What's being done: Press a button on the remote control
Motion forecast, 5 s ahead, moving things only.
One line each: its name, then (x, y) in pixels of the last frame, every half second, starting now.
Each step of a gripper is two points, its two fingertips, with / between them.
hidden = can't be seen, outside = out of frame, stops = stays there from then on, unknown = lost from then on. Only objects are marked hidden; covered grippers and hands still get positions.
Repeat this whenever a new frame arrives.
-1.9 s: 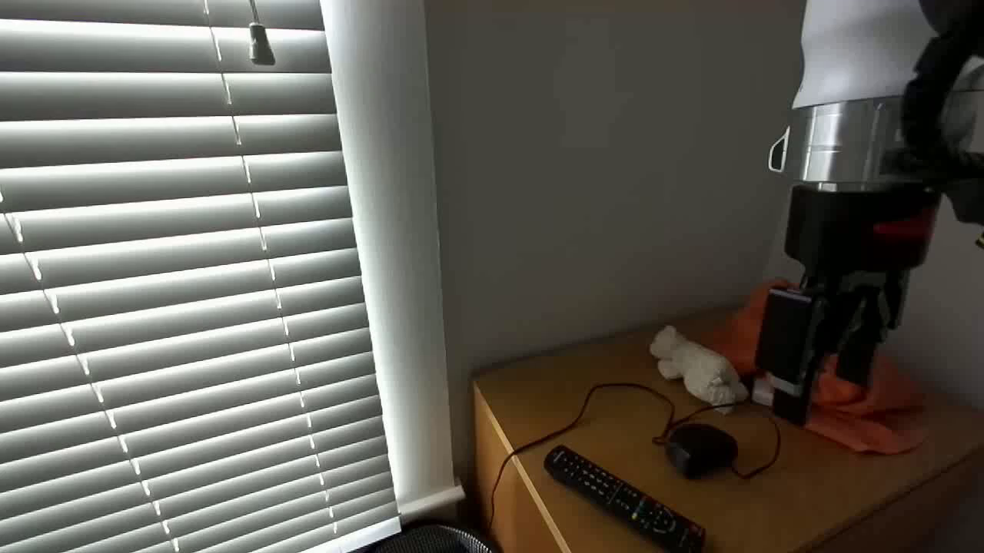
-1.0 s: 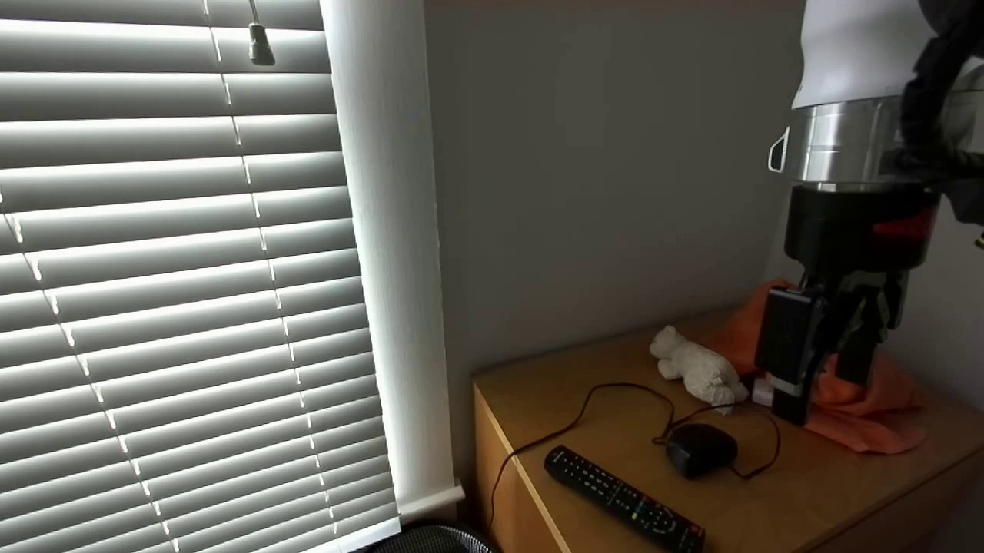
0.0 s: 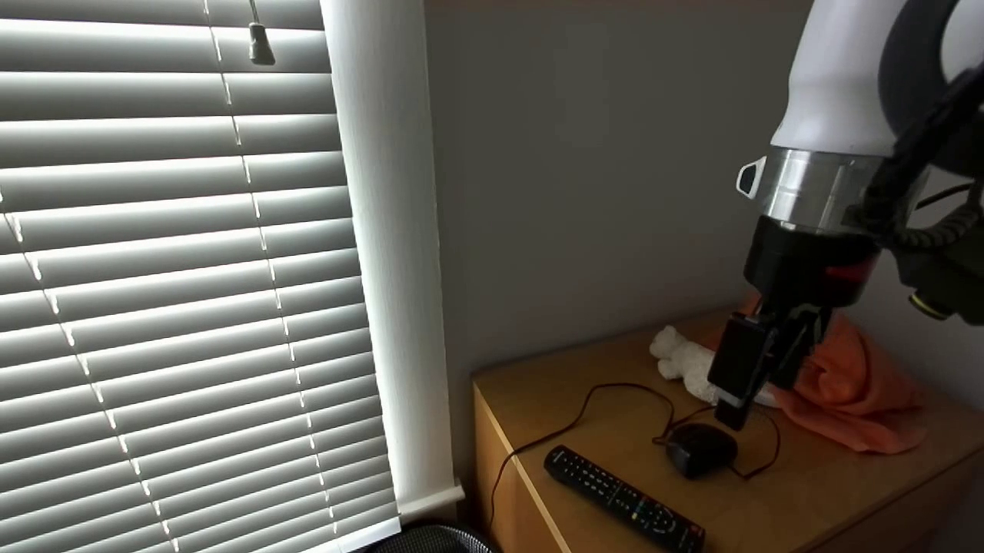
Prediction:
gripper: (779, 382)/(733, 420) (728, 424)/(693, 465) (692, 457)/(678, 474) (664, 465)/(664, 466) (654, 475)/(653, 475) (653, 474)/(653, 474) (634, 499)/(634, 500) (621, 498)/(620, 499) (613, 500)/(612, 500) stops

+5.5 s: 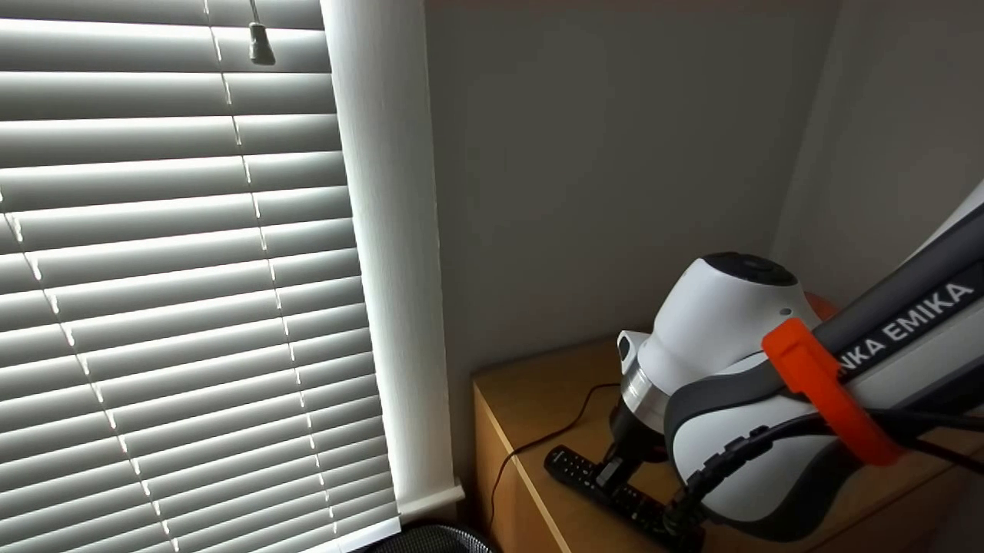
gripper: (603, 491)/(602, 492) (603, 494)/(603, 495) (601, 494)/(601, 495) (596, 485)/(596, 485) (598, 489)/(597, 489) (598, 490)/(598, 490) (599, 491)/(598, 491) (598, 491)/(598, 492) (598, 491)/(598, 491) (603, 482)/(603, 483) (612, 456)/(612, 456)

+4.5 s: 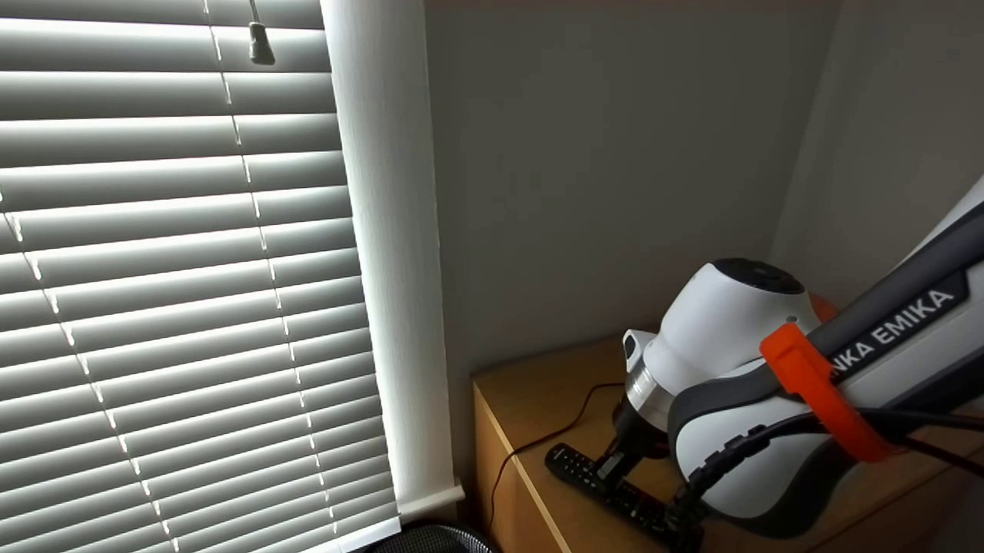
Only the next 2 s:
gripper: (602, 484)/(602, 484) (612, 457)/(611, 457) (671, 430)/(658, 444) (747, 396)/(721, 423) (795, 400)/(753, 428)

